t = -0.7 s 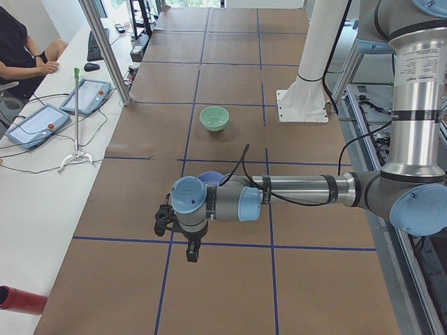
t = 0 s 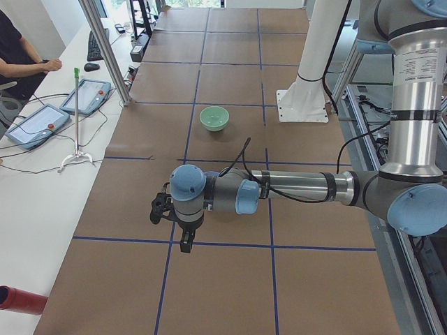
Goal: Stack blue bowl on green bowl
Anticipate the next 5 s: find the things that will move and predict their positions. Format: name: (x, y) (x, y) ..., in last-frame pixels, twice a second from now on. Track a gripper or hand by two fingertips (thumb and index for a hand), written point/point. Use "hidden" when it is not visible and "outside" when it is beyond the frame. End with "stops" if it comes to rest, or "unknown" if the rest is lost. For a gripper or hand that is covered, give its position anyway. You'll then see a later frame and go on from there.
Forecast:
blue bowl: (211, 188) (211, 188) (211, 188) (211, 188) (210, 188) (210, 186) (210, 175) (210, 164) (209, 144) (208, 122) (207, 100)
robot gripper: (185, 253)/(188, 245) (197, 232)/(199, 224) (206, 217)/(208, 209) (208, 217)/(209, 209) (207, 214)/(208, 208) (205, 210)/(206, 206) (206, 198)/(207, 194) (207, 185)/(208, 182) (208, 162)/(208, 159) (209, 137)/(209, 133) (210, 112)/(209, 108)
human hand on the left: (58, 61)/(61, 65) (47, 70)/(50, 75) (37, 81)/(39, 86) (32, 91)/(30, 98) (28, 94)/(26, 102) (25, 94)/(23, 102) (27, 84)/(28, 91) (29, 75)/(33, 81) (43, 74)/(47, 80) (58, 73)/(63, 80) (73, 73)/(78, 80)
human hand on the right: (47, 64)/(50, 69) (54, 59)/(58, 59) (59, 55)/(64, 52) outside outside (55, 58)/(60, 58) (50, 56)/(54, 58) (45, 53)/(48, 57) (42, 43)/(43, 45) (40, 32)/(38, 30) (37, 20)/(34, 16)

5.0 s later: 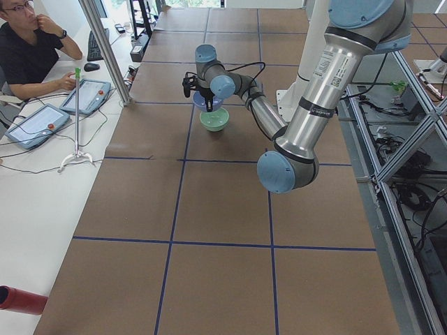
blue bowl: (207, 100) (210, 107) (212, 113) stops
robot gripper: (210, 112)/(209, 108) (211, 116)/(211, 113) (213, 120)/(213, 117) (210, 121)/(211, 118) (199, 117)/(202, 112) (184, 149)/(188, 143) (169, 181)/(173, 174) (181, 209)/(184, 202) (192, 237)/(195, 229) (196, 246)/(198, 238) (197, 248)/(199, 240)
human hand on the right: (37, 20)/(34, 16) (35, 23)/(33, 18) (34, 25)/(32, 19) (32, 27)/(31, 21) (31, 29)/(30, 23) (29, 30)/(30, 24) (27, 31)/(30, 26) (25, 32)/(28, 28) (23, 33)/(26, 29) (22, 31)/(25, 28) (22, 29)/(24, 26)

